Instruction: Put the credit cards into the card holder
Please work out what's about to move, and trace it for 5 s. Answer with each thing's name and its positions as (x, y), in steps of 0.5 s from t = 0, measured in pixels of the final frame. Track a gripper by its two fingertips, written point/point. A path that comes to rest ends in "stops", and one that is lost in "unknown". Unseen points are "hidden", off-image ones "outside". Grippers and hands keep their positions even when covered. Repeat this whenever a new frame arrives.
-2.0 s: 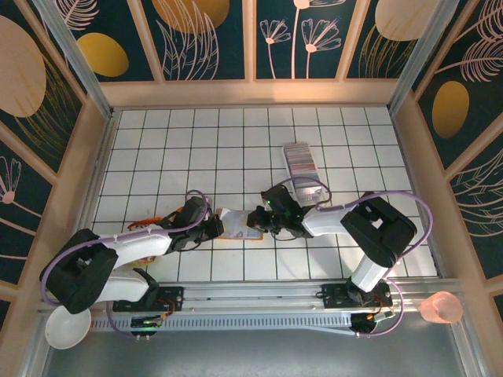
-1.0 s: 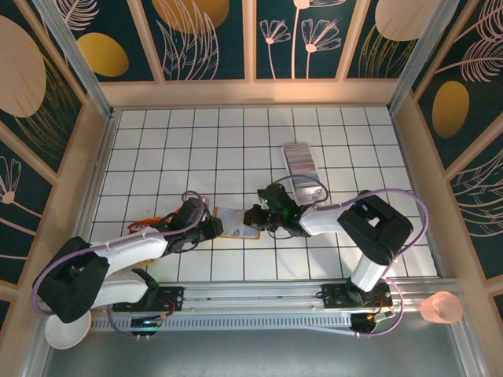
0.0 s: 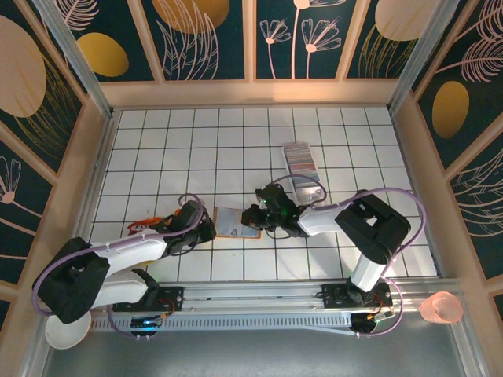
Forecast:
robot's left gripper: (212, 230)/(213, 230) (213, 231)/(213, 231) (213, 231)/(213, 231) (213, 231)/(213, 231) (213, 231)/(213, 231) (214, 231)/(214, 231) (210, 232)/(216, 231) (207, 226)/(214, 223) (209, 217)/(210, 217) (208, 221)/(210, 220) (210, 221)/(211, 221)
robot's right gripper: (242, 221)/(242, 221) (238, 218)/(238, 218) (237, 218)/(237, 218) (234, 217)/(234, 217) (231, 216)/(231, 216) (230, 216)/(236, 217) (252, 190)/(259, 191) (278, 179)/(278, 179) (236, 208)/(236, 208) (235, 211)/(235, 211) (234, 211)/(234, 211)

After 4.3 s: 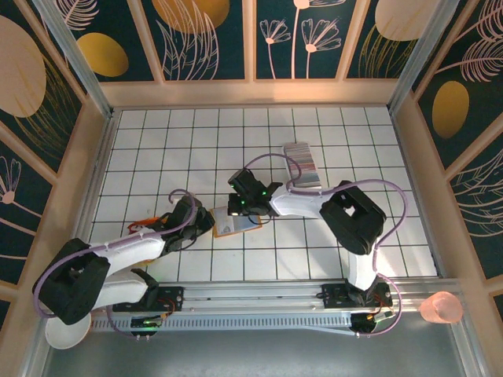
robot's right gripper: (233, 208)/(233, 208) (235, 211)/(235, 211) (234, 210)/(234, 210) (231, 215)/(231, 215) (253, 217)/(257, 218) (252, 216)/(260, 217) (251, 217)/(259, 218) (246, 215)/(256, 216) (246, 218)/(257, 218) (238, 217)/(248, 218) (238, 219)/(249, 220)

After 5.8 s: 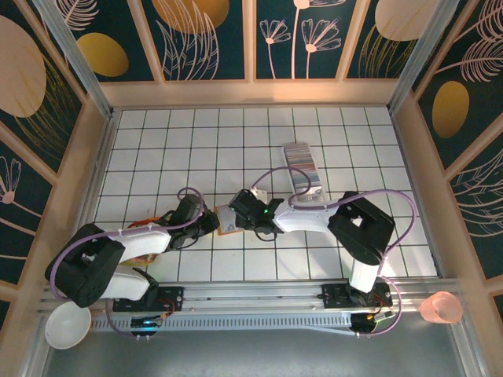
robot's right gripper: (243, 219)/(255, 220) (235, 218)/(247, 219) (233, 219)/(241, 220) (228, 219)/(235, 220) (220, 219)/(226, 219) (215, 194)/(225, 195) (267, 193)/(281, 196) (269, 201)/(280, 204) (272, 207)/(272, 207) (274, 217)/(274, 217) (272, 213)/(288, 214)

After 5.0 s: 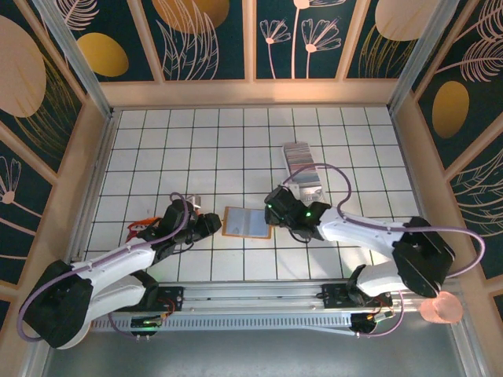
white credit card: (308, 192) hidden (308, 192) hidden hidden hidden hidden hidden hidden (288, 203) (272, 210)
robot's left gripper: (214, 224)/(220, 221) (217, 223)/(222, 221) (217, 221)/(223, 220) (216, 221)/(222, 219) (213, 223)/(219, 222) (211, 227)/(216, 226) (211, 230)/(216, 229) (211, 230)/(216, 229) (212, 224)/(220, 223) (220, 224)/(226, 223) (225, 227)/(231, 227)
robot's right gripper: (272, 212)/(288, 212) (264, 191)/(280, 168) (313, 187)/(317, 162) (308, 197)/(306, 173) (305, 194)/(302, 178) (304, 188)/(302, 180) (305, 183)/(304, 177) (307, 185)/(307, 183) (304, 189)/(304, 188) (295, 175)/(296, 175) (270, 210)/(270, 210)

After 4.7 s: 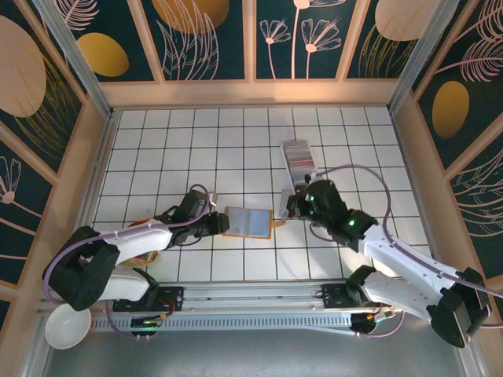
white credit card: (288, 203) (261, 215) (257, 217) (255, 220) (254, 220) (254, 218) (255, 217) (254, 219) (254, 221) stops
robot's right gripper: (289, 200)/(289, 200) (261, 212)/(261, 212) (256, 214)/(256, 214) (255, 215)/(255, 215) (252, 216)/(252, 216) (251, 215)/(251, 215) (254, 213)/(254, 213) (254, 215)/(254, 215) (253, 217)/(253, 217) stops

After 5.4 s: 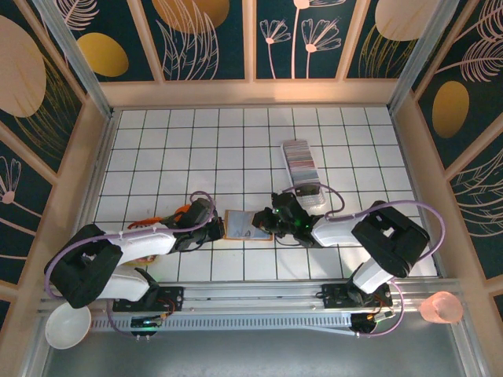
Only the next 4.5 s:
robot's left gripper: (222, 229)/(222, 229) (222, 229)/(222, 229) (222, 229)/(222, 229) (222, 229)/(222, 229) (222, 229)/(222, 229) (222, 230)/(222, 230) (224, 224)/(227, 223) stops

